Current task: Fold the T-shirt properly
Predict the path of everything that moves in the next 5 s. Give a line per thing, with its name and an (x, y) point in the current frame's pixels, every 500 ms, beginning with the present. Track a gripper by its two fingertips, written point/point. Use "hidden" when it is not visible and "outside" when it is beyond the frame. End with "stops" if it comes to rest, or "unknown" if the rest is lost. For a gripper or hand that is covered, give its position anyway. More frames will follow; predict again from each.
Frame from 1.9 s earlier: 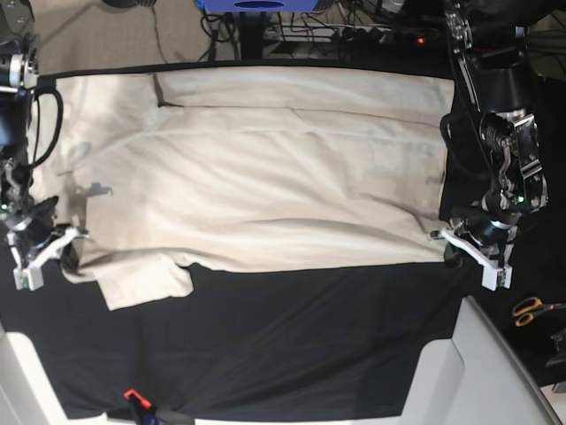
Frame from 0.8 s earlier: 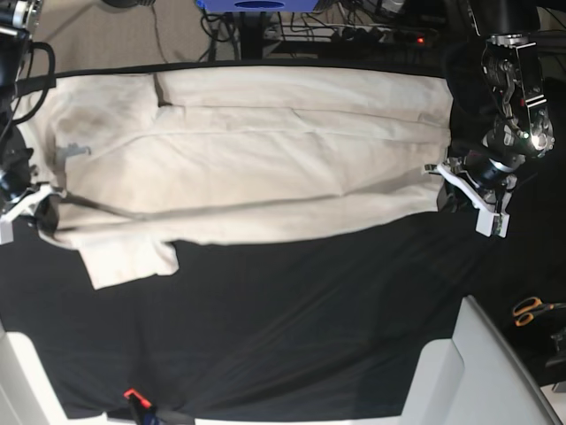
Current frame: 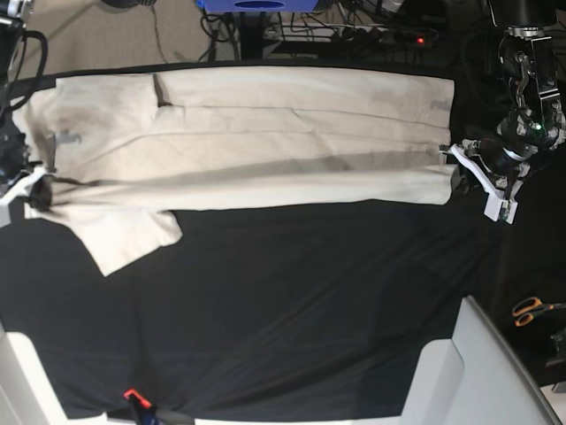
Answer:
robot's left gripper: (458, 190)/(456, 189) (456, 184)/(455, 184) (434, 165)/(433, 165) (435, 166)/(433, 166) (435, 166)/(434, 166) (435, 167)/(433, 167) (435, 168)/(434, 168) (437, 178)/(435, 177) (444, 171)/(443, 171) (445, 156)/(443, 156) (441, 154)/(439, 154)
robot's right gripper: (44, 211)/(43, 211) (46, 193)/(44, 192) (45, 198)/(30, 198) (76, 260)/(48, 260) (101, 256)/(75, 253) (92, 248)/(91, 248) (76, 244)/(75, 244) (60, 208)/(60, 208) (64, 150)/(63, 150) (76, 125)/(75, 126) (84, 119)/(61, 124)

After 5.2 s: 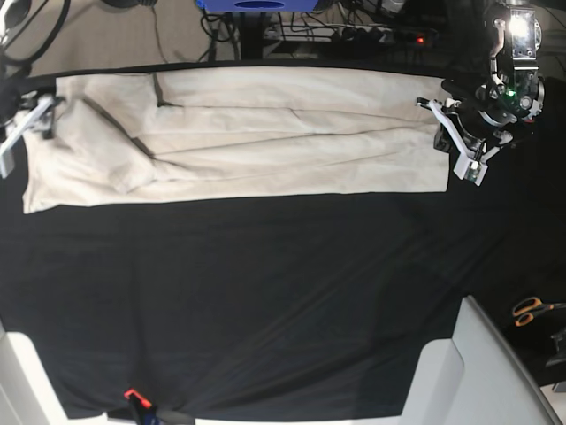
cream T-shirt: (235, 134) (235, 134) (235, 134) (235, 134) (235, 134) (235, 134) (235, 134) (235, 134) (232, 137) (203, 137) (180, 135)
robot's left gripper: (440, 149)/(439, 149) (439, 149)/(438, 149) (439, 140)/(438, 140) (440, 143)/(439, 143) (456, 160)/(430, 150) (491, 157)/(460, 157) (465, 143)/(435, 149) (439, 149)/(408, 152) (416, 143)/(414, 143) (371, 155)/(369, 154) (281, 152)/(278, 150)
robot's right gripper: (52, 142)/(19, 145) (62, 199)/(61, 199) (48, 212)/(47, 212) (35, 224)/(34, 224) (34, 228)/(33, 228) (55, 175)/(55, 175) (57, 165)/(57, 165) (58, 166)/(57, 166) (58, 165)/(57, 165) (59, 165)/(58, 165) (58, 170)/(58, 170)

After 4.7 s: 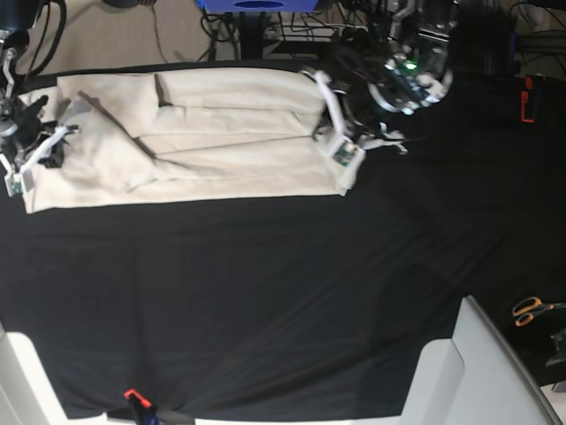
cream T-shirt: (186, 135) (177, 135) (202, 135) (222, 132) (229, 130) (219, 131) (189, 133) (180, 133) (172, 134) stops
robot's left gripper: (321, 141)/(319, 139) (274, 163)/(271, 161) (345, 158)/(342, 157) (409, 134)/(406, 134) (422, 127)/(419, 128) (387, 145)/(384, 146) (297, 162)/(295, 162) (240, 164)/(237, 164) (221, 161)/(218, 160) (220, 163)/(217, 162) (212, 157)/(210, 157)
robot's right gripper: (58, 170)/(58, 170) (58, 170)/(58, 170) (58, 170)/(58, 170) (60, 172)/(59, 172) (60, 172)/(59, 172) (61, 168)/(60, 168) (60, 168)/(59, 168) (59, 174)/(59, 174) (59, 174)/(58, 174) (58, 181)/(57, 181) (58, 184)/(58, 184)

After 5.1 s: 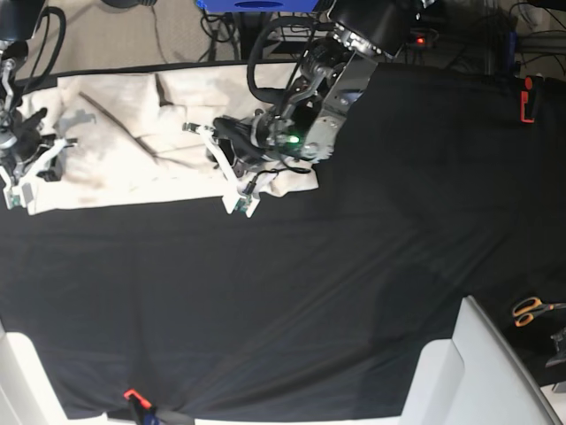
robot's left gripper: (215, 154)/(212, 153) (201, 151)/(198, 150) (210, 155)/(188, 146) (195, 158)/(164, 137) (171, 144)/(143, 119) (189, 171)/(161, 147) (170, 200)/(144, 174) (212, 268)/(211, 267) (460, 168)/(460, 169) (478, 137)/(478, 137) (478, 130)/(478, 130)
robot's right gripper: (58, 184)/(58, 184) (62, 175)/(61, 175) (61, 180)/(60, 180) (61, 179)/(60, 179) (62, 183)/(62, 183) (62, 187)/(62, 187) (62, 187)/(62, 187) (89, 198)/(88, 198) (145, 200)/(142, 201) (193, 160)/(165, 174) (185, 154)/(182, 156)

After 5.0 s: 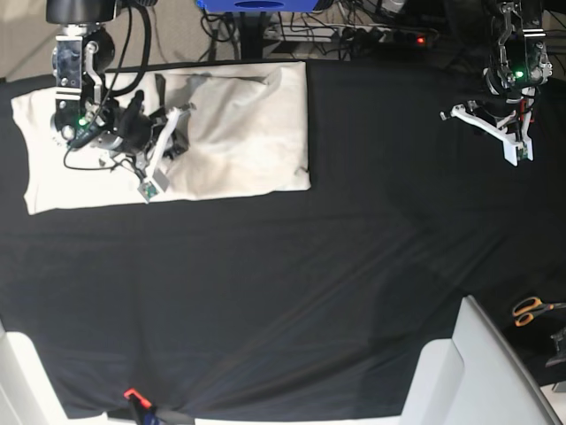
cream T-shirt: (166, 134) (166, 134) (166, 134) (166, 134) (166, 134) (161, 136) (146, 142) (132, 148) (142, 148) (157, 147) (169, 144)
robot's right gripper: (185, 154)/(182, 156) (172, 165)/(160, 169) (78, 194)/(45, 197) (13, 175)/outside (34, 163)/(13, 143) (77, 152)/(54, 141) (84, 144)/(80, 142) (31, 179)/(28, 179) (62, 195)/(58, 194) (113, 178)/(108, 179) (163, 167)/(157, 169)

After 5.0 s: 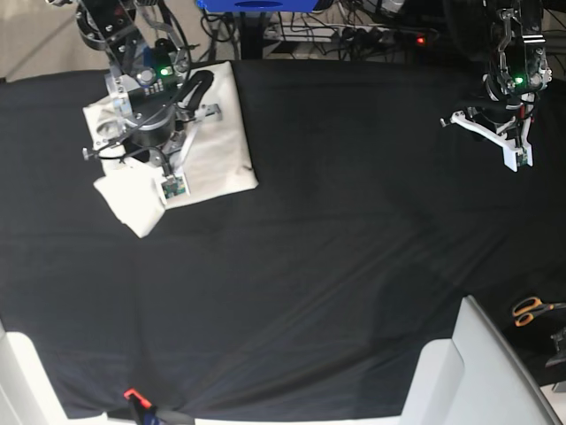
robot's left gripper: (478, 136)/(477, 136) (478, 136)/(477, 136) (477, 124)/(477, 124) (477, 130)/(477, 130) (479, 139)/(478, 139) (479, 139)/(478, 139) (383, 169)/(382, 169) (182, 232)/(182, 232) (255, 294)/(255, 294) (463, 125)/(463, 125) (460, 111)/(460, 111)
robot's right gripper: (163, 167)/(157, 169) (172, 159)/(166, 161) (222, 160)/(189, 173) (174, 187)/(141, 200) (173, 142)/(172, 142) (203, 103)/(202, 104) (142, 136)/(142, 136) (102, 123)/(101, 123) (115, 150)/(114, 150) (131, 195)/(130, 195) (181, 184)/(181, 184)

